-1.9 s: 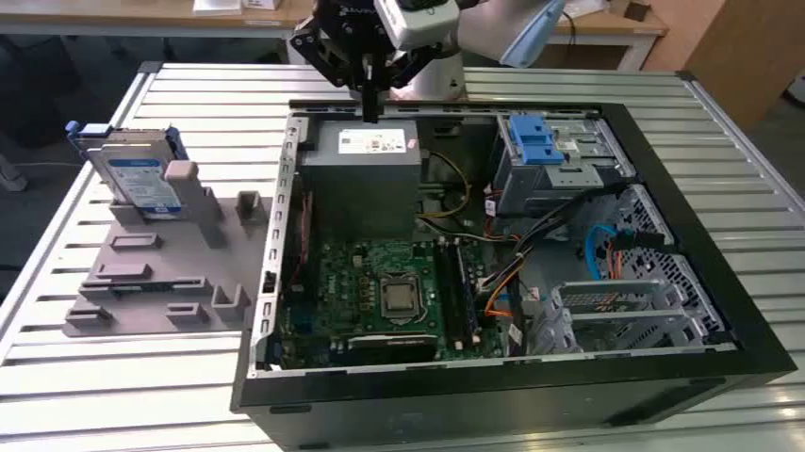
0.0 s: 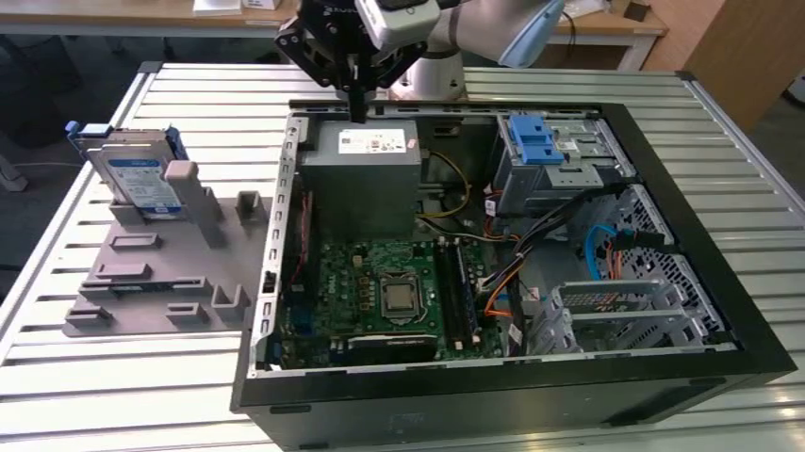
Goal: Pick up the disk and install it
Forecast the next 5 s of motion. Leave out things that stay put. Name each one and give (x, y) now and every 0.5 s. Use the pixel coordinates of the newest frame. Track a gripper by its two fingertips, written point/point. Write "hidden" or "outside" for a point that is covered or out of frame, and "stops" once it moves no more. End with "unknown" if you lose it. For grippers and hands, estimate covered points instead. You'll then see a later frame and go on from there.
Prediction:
gripper: (364, 121)/(363, 121) (359, 121)/(359, 121) (356, 121)/(356, 121) (354, 121)/(353, 121) (351, 121)/(351, 121) (350, 122)/(349, 122) (348, 122)/(347, 122) (347, 122)/(346, 122) (345, 122)/(344, 122) (342, 123)/(342, 123) (338, 123)/(338, 123)

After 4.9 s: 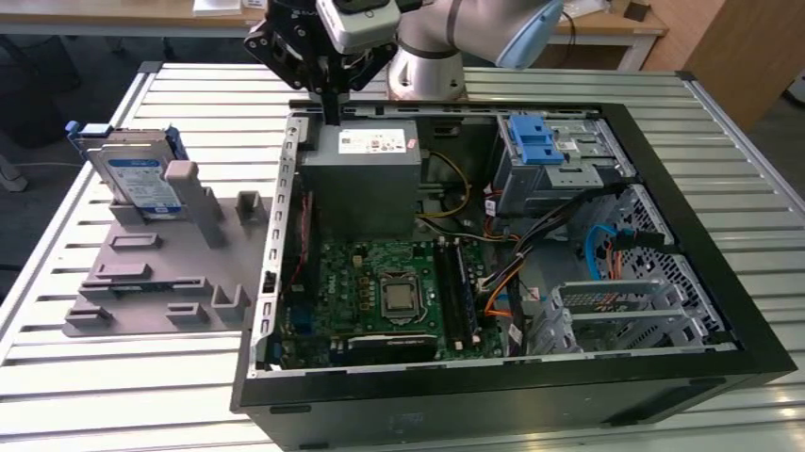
gripper: (339, 123)/(339, 123) (335, 123)/(334, 123) (330, 124)/(329, 124) (326, 124)/(326, 124) (322, 124)/(322, 124) (317, 125)/(317, 125) (311, 125)/(310, 125) (304, 126)/(304, 126) (295, 127)/(295, 127) (287, 128)/(287, 128) (278, 128)/(278, 128)

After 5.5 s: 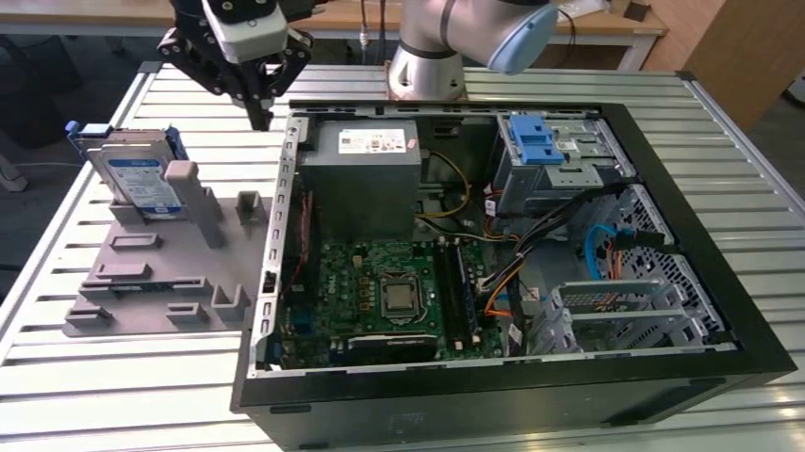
gripper: (269, 129)/(268, 129) (261, 128)/(260, 128) (251, 127)/(250, 127) (241, 125)/(241, 125) (231, 123)/(231, 123) (222, 122)/(221, 122) (211, 121)/(210, 121) (201, 120)/(200, 120) (190, 119)/(189, 119) (179, 117)/(178, 117) (168, 115)/(167, 115)

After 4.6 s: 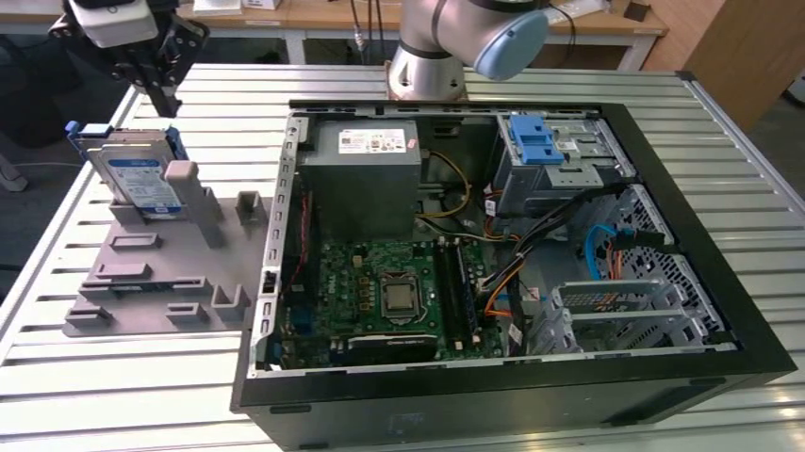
gripper: (176, 116)/(176, 116) (165, 114)/(165, 114) (155, 111)/(155, 111) (143, 109)/(143, 109) (130, 107)/(130, 107) (119, 107)/(119, 107) (114, 108)/(113, 108) (108, 110)/(107, 110) (98, 110)/(98, 110) stops

